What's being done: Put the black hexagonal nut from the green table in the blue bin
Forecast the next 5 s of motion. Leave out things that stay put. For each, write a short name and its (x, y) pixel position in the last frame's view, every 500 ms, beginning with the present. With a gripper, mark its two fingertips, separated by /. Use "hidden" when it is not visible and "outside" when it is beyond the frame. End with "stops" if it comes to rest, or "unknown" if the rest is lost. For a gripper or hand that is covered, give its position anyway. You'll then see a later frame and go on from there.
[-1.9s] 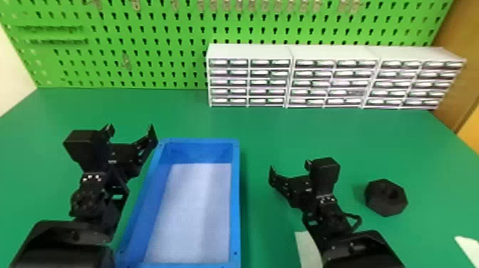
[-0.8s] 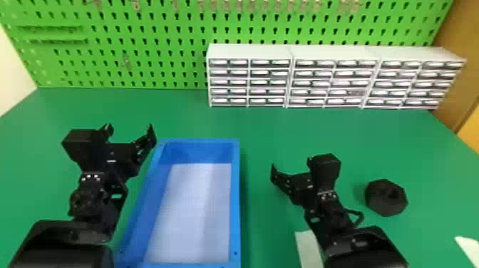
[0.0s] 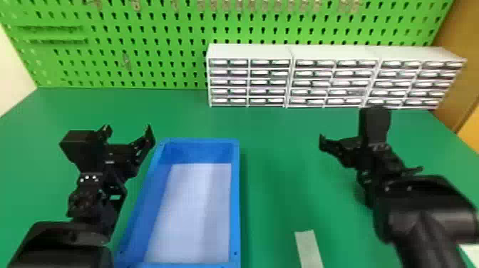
black hexagonal nut: (386, 198) (386, 198) (386, 198) (386, 198) (386, 198) (386, 198) (386, 198) (386, 196) (385, 193) (385, 189) (397, 160)
robot's right gripper: (323, 133)/(359, 127) (352, 122)/(387, 113) (377, 139)/(410, 125) (391, 158)/(419, 142) (389, 175)/(416, 161) (391, 183)/(418, 169) (388, 188)/(414, 175) (387, 190)/(403, 182) (390, 189)/(395, 186) (390, 184)/(395, 181) (402, 156)/(408, 153)

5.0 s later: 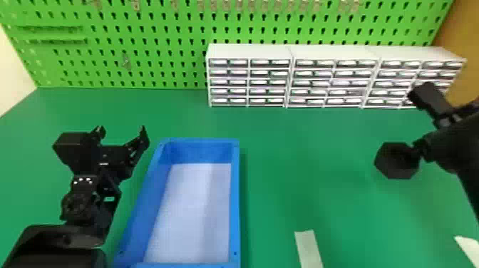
black hexagonal nut: (397, 160) (365, 124) (309, 109) (261, 109) (224, 128) (201, 155) (190, 179) (188, 192) stops
robot's right gripper: (402, 156)/(408, 153) (370, 118)/(376, 114) (312, 101)/(317, 98) (263, 100)/(267, 96) (226, 118)/(231, 114) (202, 146)/(206, 141) (188, 170)/(192, 164) (188, 182)/(191, 176) (189, 187)/(193, 179) (188, 194)/(203, 169) (193, 185)/(210, 160)

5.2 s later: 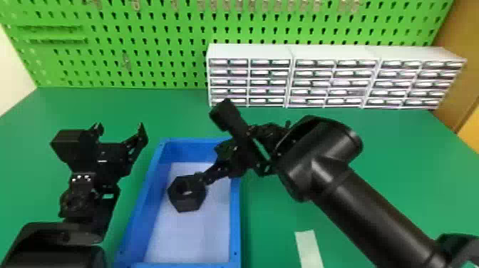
robot's left gripper: (107, 122)/(144, 122) (107, 122)/(143, 122) (107, 122)/(143, 122) (107, 122)/(143, 122) (107, 121)/(144, 121) (107, 122)/(144, 121) (113, 126)/(148, 126) (121, 128)/(156, 128) (123, 131)/(157, 132) (123, 131)/(157, 131) (124, 127)/(159, 128)
robot's right gripper: (196, 174)/(213, 150) (220, 135)/(241, 116) (254, 112)/(278, 98) (292, 106)/(320, 99) (310, 114)/(342, 110) (316, 122)/(348, 121) (320, 129)/(353, 127) (322, 134)/(355, 133) (328, 137)/(362, 136) (329, 138)/(362, 136) (332, 138)/(366, 136)

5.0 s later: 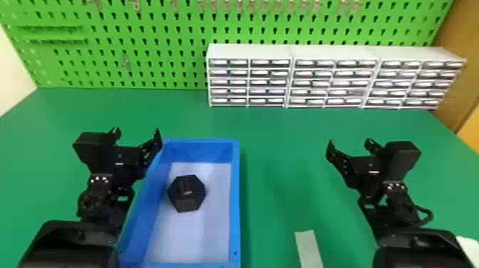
robot's left gripper: (124, 127)/(159, 128) (115, 126)/(151, 127) (93, 128)/(131, 128) (86, 127)/(124, 127) (88, 127)/(126, 126) (90, 127)/(128, 126) (91, 127)/(129, 126) (91, 125)/(129, 125) stops

